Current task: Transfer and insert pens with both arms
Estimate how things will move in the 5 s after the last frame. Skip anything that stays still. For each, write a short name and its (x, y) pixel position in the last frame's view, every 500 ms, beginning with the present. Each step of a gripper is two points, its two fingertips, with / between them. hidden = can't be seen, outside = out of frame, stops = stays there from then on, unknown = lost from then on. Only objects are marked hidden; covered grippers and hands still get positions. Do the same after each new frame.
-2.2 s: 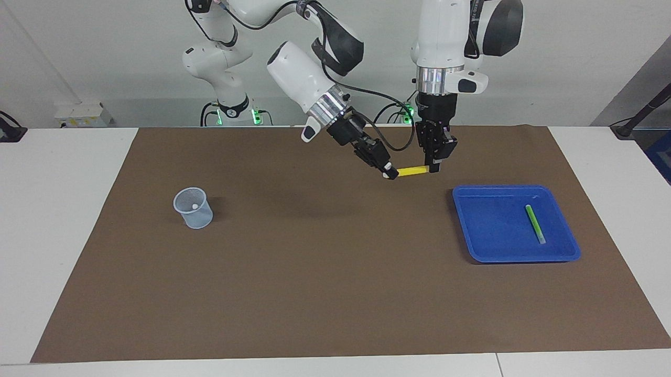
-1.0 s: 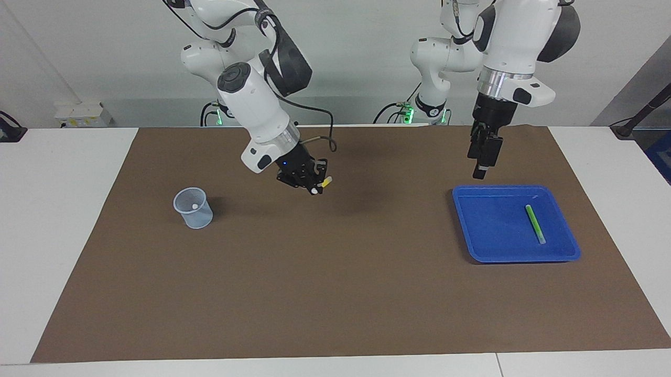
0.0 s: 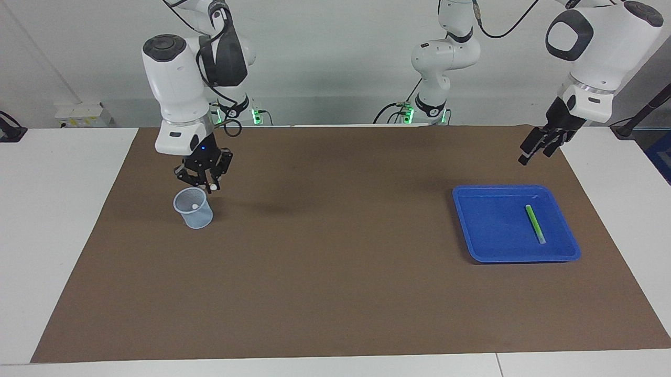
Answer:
yellow pen: (203, 183) (181, 196) (190, 196) (193, 201) (195, 207) (196, 214) stops
robot's left gripper: (525, 162)/(547, 154) (533, 165)/(560, 162) (536, 188)/(564, 186) (537, 203)/(565, 202) (534, 218)/(561, 219) (535, 227)/(562, 228) (535, 231)/(560, 232) (536, 233)/(557, 234) (536, 236)/(553, 237) (543, 238)/(548, 238) (542, 238)/(547, 238)
robot's right gripper: (211, 191)/(217, 188) (183, 199)/(189, 196) (193, 197)/(199, 194) (196, 200)/(202, 197) (187, 201)/(203, 194) (185, 191)/(216, 177) (216, 179)/(247, 166) (249, 168)/(278, 160) (265, 164)/(289, 159) (283, 170)/(306, 166) (299, 164)/(317, 164)

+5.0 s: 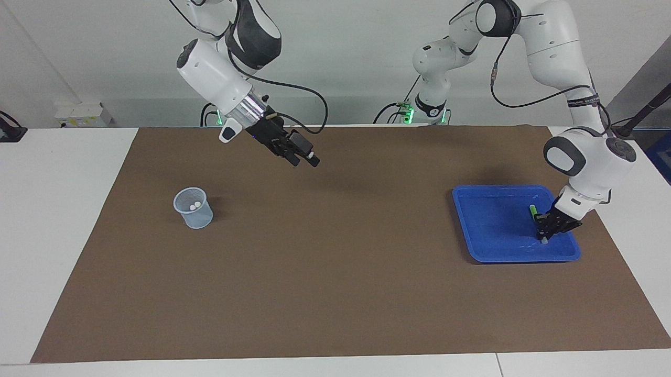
green pen: (538, 223) (541, 221) (538, 210) (529, 200) (512, 184) (478, 176) (445, 169) (432, 167) (429, 166) stops
robot's left gripper: (542, 238)/(547, 238) (546, 235)/(551, 235) (547, 226)/(551, 224) (543, 214)/(546, 211) (531, 196)/(531, 192) (492, 183)/(490, 179) (465, 177)/(464, 173) (449, 173)/(447, 169) stops
robot's right gripper: (298, 164)/(317, 164) (308, 162)/(326, 163) (308, 162)/(327, 162) (309, 161)/(327, 162) (317, 161)/(336, 160) (321, 160)/(340, 158) (341, 160)/(357, 155) (370, 160)/(386, 155) (385, 159)/(401, 154) (394, 162)/(411, 157) (402, 161)/(416, 157)

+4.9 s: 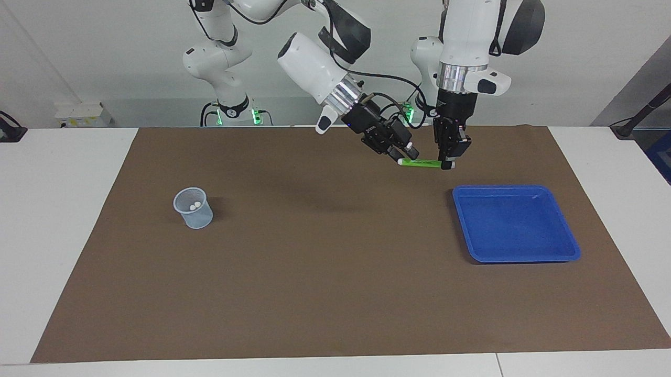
green pen: (426, 163) (426, 163) (426, 163) (426, 162) (425, 163) (420, 171) (389, 181) (322, 186) (250, 188) (199, 194) (191, 203)
robot's left gripper: (447, 168)/(444, 165) (447, 168)/(444, 165) (448, 167)/(445, 164) (447, 167)/(444, 164) (447, 167)/(444, 164) (457, 165)/(440, 150) (464, 164)/(447, 147) (503, 170)/(498, 152) (537, 159)/(550, 146) (531, 148)/(555, 140) (527, 142)/(558, 137)
robot's right gripper: (402, 161)/(416, 157) (401, 163)/(414, 159) (404, 164)/(410, 162) (406, 163)/(410, 162) (406, 163)/(410, 162) (402, 169)/(407, 168) (378, 181)/(383, 180) (317, 187)/(324, 185) (247, 185)/(253, 183) (202, 197)/(207, 193) (194, 203)/(199, 199)

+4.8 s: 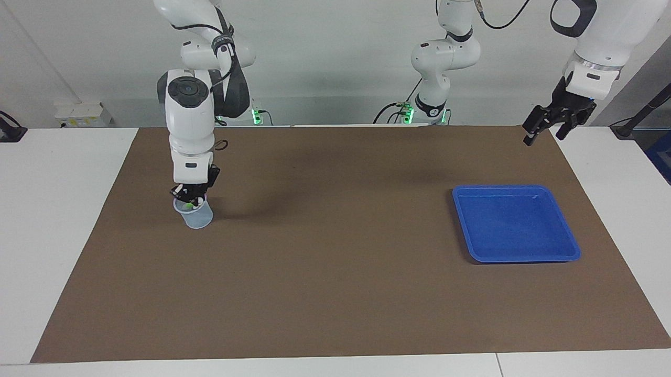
robot's left gripper: (530, 143)/(560, 137) (519, 139)/(552, 136) (506, 139)/(542, 137) (506, 134)/(543, 133) (509, 136)/(545, 134) (511, 136)/(547, 134) (511, 136)/(547, 134) (514, 135)/(550, 133) (509, 136)/(545, 134) stops
robot's right gripper: (195, 204)/(201, 200) (185, 204)/(202, 193) (183, 182)/(212, 164) (180, 163)/(213, 152) (163, 156)/(198, 146) (162, 162)/(199, 152) (153, 160)/(191, 154) stops

